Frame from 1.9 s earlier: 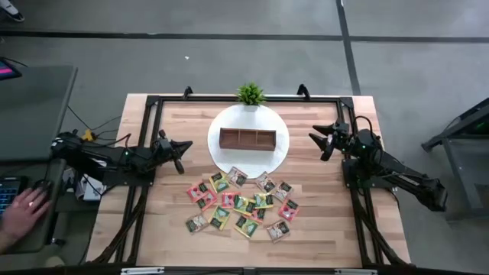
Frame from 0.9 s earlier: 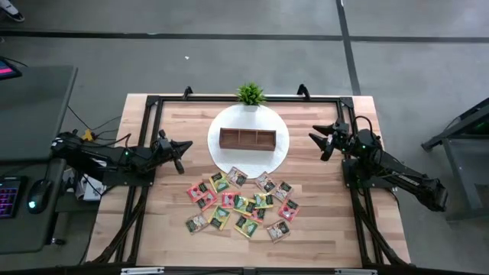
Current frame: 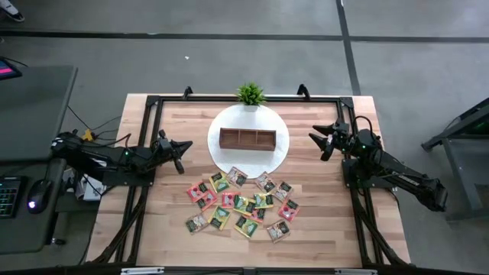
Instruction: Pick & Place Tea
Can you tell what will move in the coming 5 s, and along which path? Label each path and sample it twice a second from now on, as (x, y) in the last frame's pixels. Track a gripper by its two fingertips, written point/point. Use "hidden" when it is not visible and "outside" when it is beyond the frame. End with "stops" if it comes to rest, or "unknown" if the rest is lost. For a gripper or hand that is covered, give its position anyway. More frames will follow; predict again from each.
robot's left gripper: (193, 143)/(193, 143) (193, 145)/(193, 145) (194, 146)/(194, 146) (194, 145)/(194, 145) (192, 141)/(192, 141) (182, 131)/(185, 136) (191, 146)/(194, 158) (192, 160)/(195, 171) (188, 167)/(194, 176) (193, 176)/(199, 186) (197, 180)/(202, 190)

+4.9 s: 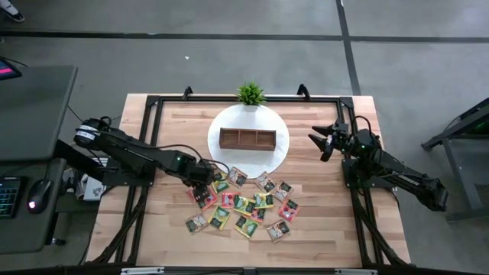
pink tea packet: (197, 191) (197, 191) (197, 191) (197, 190) (198, 190) (199, 189) hidden (216, 144) (225, 134) (233, 126) (237, 127)
robot's left gripper: (199, 180)/(204, 190) (197, 181)/(202, 190) (194, 181)/(199, 190) (193, 180)/(196, 185) (195, 182)/(195, 182) (196, 178)/(196, 178) (206, 156)/(206, 156) (213, 139)/(213, 139) (221, 126)/(221, 126) (230, 120)/(230, 120) (233, 120)/(233, 120)

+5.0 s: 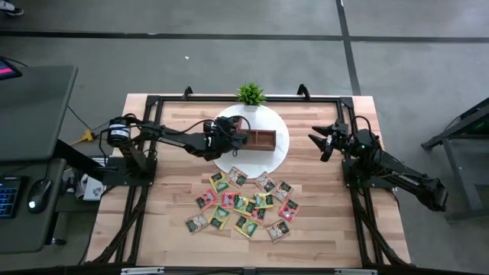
robot's left gripper: (233, 120)/(233, 120) (230, 123)/(230, 123) (231, 125)/(231, 125) (233, 129)/(233, 129) (232, 126)/(235, 127) (231, 124)/(236, 125) (228, 120)/(232, 121) (221, 124)/(224, 128) (205, 150)/(207, 155) (195, 180)/(198, 184) (191, 190)/(195, 201)

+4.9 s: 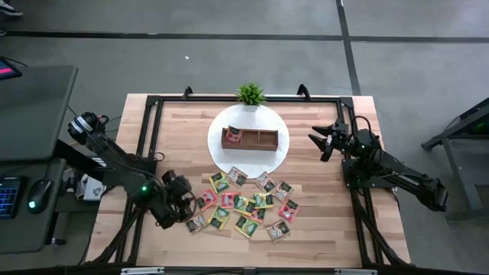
pink tea packet: (206, 199) (206, 199) (206, 199) (206, 199) (206, 199) (206, 199) (206, 199) (206, 202) (214, 201) (227, 193) hidden
robot's left gripper: (191, 188)/(195, 198) (197, 199)/(201, 210) (195, 200)/(201, 210) (202, 194)/(207, 205) (199, 195)/(204, 209) (195, 193)/(201, 206) (196, 196)/(199, 201) (195, 198)/(195, 198) (203, 189)/(203, 189) (220, 156)/(220, 156) (227, 132)/(227, 132)

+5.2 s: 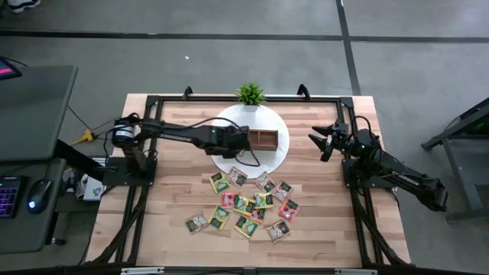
pink tea packet: hidden (243, 147) (242, 145) (241, 142) (239, 139) (237, 137) (236, 137) (234, 136) (233, 136) hidden hidden
robot's left gripper: (232, 127)/(232, 127) (234, 129)/(234, 129) (235, 131)/(235, 131) (233, 128)/(233, 128) (234, 132)/(234, 132) (232, 127)/(232, 127) (233, 128)/(232, 128) (235, 125)/(228, 125) (236, 118)/(229, 118) (247, 117)/(241, 121) (248, 144)/(245, 151)

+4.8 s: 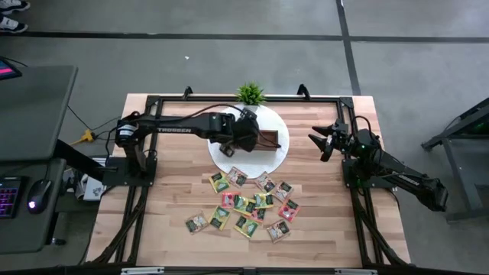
robot's left gripper: (248, 131)/(244, 137) (247, 159)/(244, 166) (238, 169)/(238, 178) (224, 170)/(226, 178) (208, 166)/(211, 173) (198, 163)/(201, 171) (195, 161)/(198, 168) (196, 162)/(199, 170) (196, 163)/(199, 170) stops
robot's right gripper: (308, 135)/(311, 128) (308, 135)/(311, 128) (308, 135)/(311, 129) (307, 146)/(306, 141) (313, 150)/(311, 144) (314, 156)/(318, 149) (297, 194)/(303, 187) (288, 215)/(293, 210) (283, 230)/(291, 228) (289, 221)/(299, 221) (295, 206)/(305, 206)

